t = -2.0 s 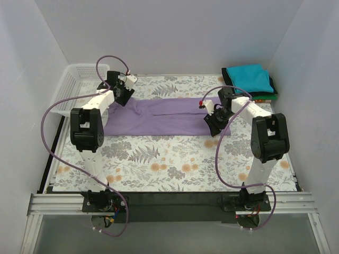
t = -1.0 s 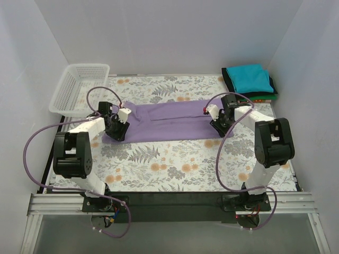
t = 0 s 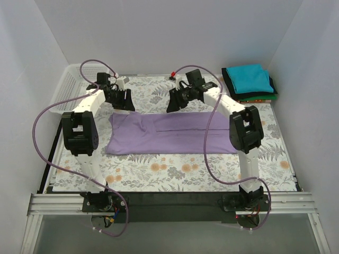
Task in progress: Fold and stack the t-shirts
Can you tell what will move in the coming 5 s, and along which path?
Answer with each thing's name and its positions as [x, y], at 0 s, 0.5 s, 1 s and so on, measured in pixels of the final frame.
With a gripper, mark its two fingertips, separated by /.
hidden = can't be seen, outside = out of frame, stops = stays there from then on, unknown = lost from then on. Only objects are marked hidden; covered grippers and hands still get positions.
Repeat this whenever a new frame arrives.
robot's right gripper: [166, 111]/[170, 108] [146, 122]/[150, 120] [147, 120]/[151, 118] [150, 120]/[154, 118] [149, 121]/[152, 120] [150, 120]/[154, 119] [149, 120]/[152, 119] [151, 119]/[151, 119] [152, 119]/[152, 119] [154, 119]/[154, 119] [156, 118]/[156, 118]

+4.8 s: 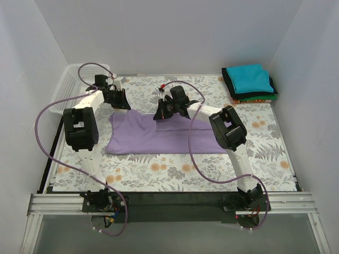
robot's left gripper: [134, 107]/[134, 107] [131, 111]/[131, 111] [130, 108]/[130, 108] [131, 114]/[131, 114] [137, 127]/[137, 127] [136, 145]/[140, 145] [139, 125]/[143, 122] [143, 127]/[146, 125] [143, 127]/[145, 125] [143, 129]/[145, 127] [146, 128]/[146, 128]
robot's right gripper: [154, 118]/[154, 118] [157, 119]/[157, 119] [157, 117]/[157, 117] [157, 117]/[158, 117] [159, 114]/[163, 113] [161, 113]/[166, 111] [153, 117]/[158, 115] [152, 120]/[152, 120] [154, 121]/[154, 121] stops

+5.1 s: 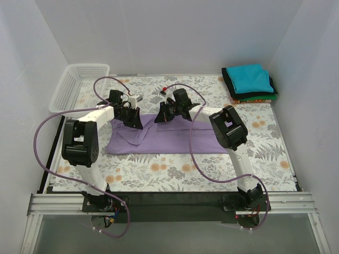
purple t-shirt: [174, 133] [174, 133] [174, 133] [174, 134] [172, 137] [167, 143] [169, 144] [165, 140] [161, 137] [162, 132] [166, 125]
robot's left gripper: [146, 128]/[146, 128] [148, 137]/[152, 135] [137, 129]/[149, 121] [133, 142]/[147, 132] [133, 122]/[148, 115] [141, 104]/[154, 96] [146, 125]/[153, 119] [158, 111]/[164, 107] [151, 112]/[160, 105] [151, 124]/[160, 117] [145, 123]/[157, 114]
robot's right gripper: [155, 120]/[155, 120] [156, 119]/[156, 119] [176, 102]/[182, 99] [206, 129]/[208, 126] [197, 152]/[198, 148] [190, 143]/[191, 140] [188, 157]/[189, 156] [175, 166]/[175, 164] [175, 108]/[177, 107] [174, 109]/[176, 109] [174, 98]/[180, 97]

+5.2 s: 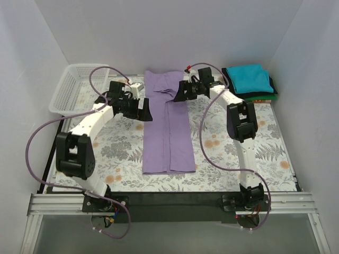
purple t-shirt: [167, 123] [167, 123] [167, 123] [167, 123] [167, 123] [167, 124] [167, 119] [167, 111] [166, 107] stops
robot's left gripper: [144, 122]/[156, 113] [137, 127]/[149, 133] [139, 174]/[145, 182] [143, 173]/[148, 181] [144, 176]/[147, 181] [146, 177]/[146, 177] [149, 162]/[149, 162] [148, 121]/[148, 121] [148, 110]/[150, 111] [140, 114]/[147, 116] [148, 141]/[154, 147]
robot's right gripper: [173, 99]/[181, 98] [189, 108]/[196, 87] [198, 172]/[196, 159] [195, 175]/[192, 166] [189, 169]/[189, 169] [190, 170]/[190, 170] [189, 150]/[189, 150] [183, 116]/[183, 116] [182, 106]/[182, 104] [187, 112]/[187, 103] [186, 140]/[185, 132]

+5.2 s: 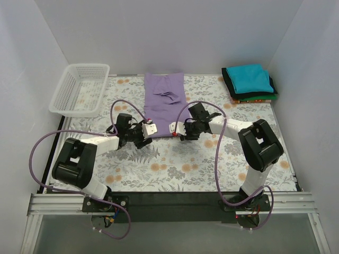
purple t-shirt: [166, 106] [166, 106] [164, 120] [166, 139] [165, 137] [167, 150] [166, 162] stops
robot's left gripper: [148, 139]/[154, 145] [151, 138]/[151, 138] [148, 155]/[148, 155] [149, 144]/[149, 144] [149, 129]/[149, 129] [148, 149]/[149, 149] [151, 137]/[155, 139] [165, 143]/[169, 145] [167, 151]/[171, 153] [169, 149]/[170, 149] [167, 150]/[170, 152]
robot's right gripper: [186, 139]/[185, 132] [185, 132]/[185, 132] [187, 139]/[187, 139] [189, 143]/[189, 143] [180, 125]/[180, 125] [183, 144]/[183, 144] [181, 127]/[182, 123] [170, 135]/[171, 134] [168, 143]/[169, 142] stops

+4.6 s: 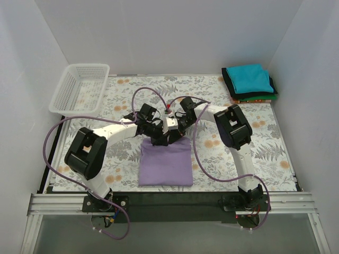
purple t-shirt: [166, 162] [166, 162] [166, 160] [165, 157] [165, 157] [165, 155] [167, 149] [169, 144] [169, 142] stops
robot's left gripper: [170, 149]/[170, 149] [167, 151]/[170, 152] [170, 146]/[170, 146] [170, 139]/[170, 139] [169, 141]/[169, 141] [169, 137]/[169, 137] [172, 128]/[172, 129] [163, 113]/[169, 114] [159, 124]/[162, 121] [158, 143]/[160, 137] [151, 119]/[155, 114]
robot's right gripper: [168, 144]/[169, 144] [168, 144]/[169, 144] [168, 147]/[168, 147] [168, 147]/[168, 147] [168, 135]/[169, 134] [164, 146]/[164, 146] [166, 138]/[168, 137] [184, 100]/[191, 92] [180, 136]/[184, 134] [182, 127]/[185, 124] [185, 116]/[191, 111]

